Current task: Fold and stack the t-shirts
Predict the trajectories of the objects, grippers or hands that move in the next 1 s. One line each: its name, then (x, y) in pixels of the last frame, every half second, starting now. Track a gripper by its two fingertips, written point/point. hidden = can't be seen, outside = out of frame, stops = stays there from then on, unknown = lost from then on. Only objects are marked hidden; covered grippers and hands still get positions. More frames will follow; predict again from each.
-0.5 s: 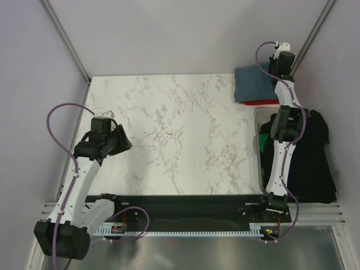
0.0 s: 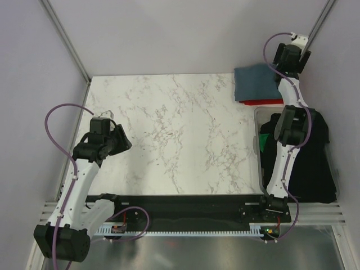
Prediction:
robot's right gripper: (284, 57)/(301, 62) (281, 45)/(300, 56) (196, 155)/(214, 155)

